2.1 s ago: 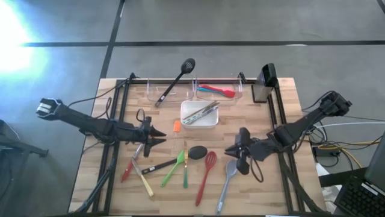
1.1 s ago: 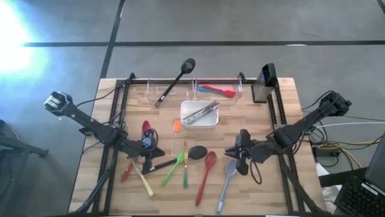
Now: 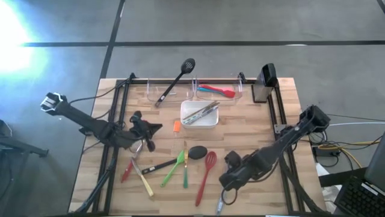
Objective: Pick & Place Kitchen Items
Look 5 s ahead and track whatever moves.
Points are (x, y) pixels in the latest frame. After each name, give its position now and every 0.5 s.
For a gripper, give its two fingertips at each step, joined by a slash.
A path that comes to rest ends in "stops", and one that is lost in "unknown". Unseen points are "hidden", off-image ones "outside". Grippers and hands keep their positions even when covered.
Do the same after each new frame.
grey-blue spoon: (227, 183) (227, 183) (228, 184) (229, 184) (234, 178) (228, 158) (215, 147) (203, 147) (199, 144) (196, 141) (186, 119)
robot's left gripper: (162, 124)/(162, 125) (162, 117)/(162, 118) (163, 117)/(163, 118) (163, 118)/(164, 119) (164, 119)/(164, 119) (169, 124)/(169, 125) (182, 136)/(182, 139) (203, 144)/(201, 153) (210, 150)/(207, 158) (207, 151)/(206, 154) (181, 111)/(182, 114)
robot's right gripper: (229, 176)/(230, 174) (229, 185)/(233, 184) (223, 183)/(232, 181) (228, 185)/(236, 183) (237, 178)/(238, 178) (224, 151)/(225, 150) (211, 143)/(212, 142) (201, 146)/(201, 145) (200, 147)/(201, 145) (201, 149)/(202, 147) (213, 152)/(218, 144)

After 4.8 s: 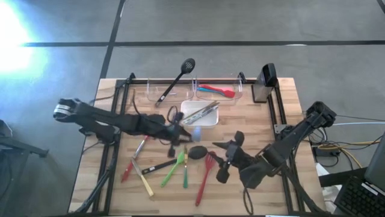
grey-blue spoon: (194, 139) (174, 88) (173, 80) (172, 82) (172, 83) stops
robot's left gripper: (195, 136)/(194, 139) (168, 86)/(169, 88) (168, 82)/(169, 84) (167, 88)/(168, 89) (166, 88)/(168, 90) (163, 85)/(167, 91) (165, 88)/(170, 95) (173, 114)/(177, 122) (172, 122)/(176, 130) (174, 124)/(178, 132) (175, 122)/(180, 130)
robot's right gripper: (209, 153)/(213, 144) (213, 145)/(218, 138) (213, 137)/(218, 131) stops

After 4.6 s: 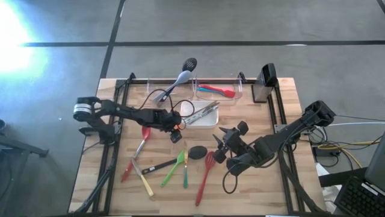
orange brush with clear handle: (176, 136) (174, 134) (172, 133) (169, 128) (167, 121) (169, 116) (168, 116) (177, 123) (183, 130) (181, 134) (184, 136)
robot's left gripper: (175, 124)/(179, 132) (175, 123)/(180, 130) (175, 126)/(178, 130) (175, 121)/(175, 122) (174, 112)/(175, 113) (182, 112)/(182, 113) (177, 112)/(177, 113) (190, 122)/(189, 123) (193, 130)/(193, 132) (186, 136)/(186, 137) (188, 139)/(187, 140)
robot's right gripper: (214, 135)/(219, 128) (214, 134)/(219, 128) (214, 134)/(219, 128) (214, 136)/(219, 130) (214, 136)/(218, 130) (210, 136)/(215, 130) (196, 144)/(199, 137) (190, 138)/(193, 132) (200, 143)/(202, 136) (198, 144)/(200, 138) (196, 145)/(196, 137)

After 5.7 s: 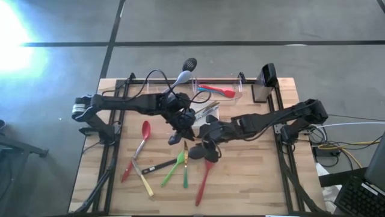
orange brush with clear handle: (191, 136) (197, 132) (202, 128) (208, 124) (217, 101) (218, 89) (218, 90) (218, 92) stops
robot's left gripper: (194, 139)/(194, 140) (194, 139)/(194, 140) (195, 135)/(193, 141) (189, 117)/(188, 126) (185, 116)/(183, 125) (186, 112)/(184, 122) (187, 112)/(185, 121) (186, 112)/(184, 121) (185, 111)/(183, 121) (177, 113)/(174, 123) (174, 110)/(173, 119)
robot's right gripper: (196, 145)/(197, 139) (197, 141)/(197, 140) (198, 140)/(198, 140) (211, 124)/(211, 124) (227, 96)/(227, 96) (228, 95)/(228, 95) (224, 92)/(225, 92) (226, 93)/(227, 92) (223, 91)/(226, 87) (218, 121)/(219, 115) (214, 160)/(212, 154)

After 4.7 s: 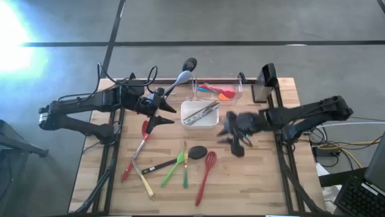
red slotted spoon: (206, 175) (206, 175) (206, 175) (206, 175) (207, 175) (212, 180) (227, 193) (228, 203) stops
robot's left gripper: (176, 112)/(174, 121) (171, 110)/(170, 119) (170, 110)/(169, 119) (169, 111)/(167, 120) (168, 112)/(167, 121) (168, 112)/(167, 121) (168, 112)/(167, 121) (168, 112)/(167, 121) (168, 112)/(167, 121) (168, 112)/(167, 121) (166, 114)/(165, 123)
robot's right gripper: (218, 142)/(217, 136) (210, 166)/(209, 160) (208, 176)/(206, 171) (208, 178)/(205, 173) (209, 177)/(206, 171) (217, 179)/(216, 177) (226, 183)/(226, 183) (217, 182)/(217, 181) (210, 201)/(210, 192) (204, 206)/(204, 196) (202, 199)/(203, 193)

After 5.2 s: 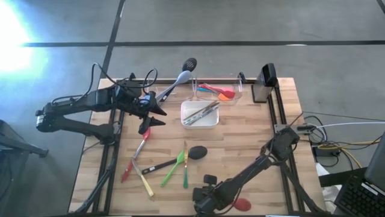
red slotted spoon: (227, 202) (236, 195) (233, 175) (222, 157) (220, 155) (220, 162) (221, 165) (222, 160) (223, 155) (224, 154) (225, 152)
robot's left gripper: (166, 114)/(165, 123) (166, 116)/(165, 124) (173, 133)/(170, 140) (184, 137)/(180, 145) (179, 139)/(175, 146) (182, 141)/(179, 142) (200, 138)/(199, 140) (209, 138)/(209, 139) (202, 144)/(201, 144) (191, 150)/(189, 152) (189, 157)/(186, 159)
robot's right gripper: (202, 199)/(203, 196) (210, 192)/(210, 188) (209, 173)/(209, 170) (198, 153)/(198, 150) (198, 161)/(198, 157) (198, 170)/(198, 166) (197, 169)/(196, 165) (192, 155)/(192, 152) (199, 166)/(198, 162) (205, 158)/(205, 154) (204, 154)/(204, 150)

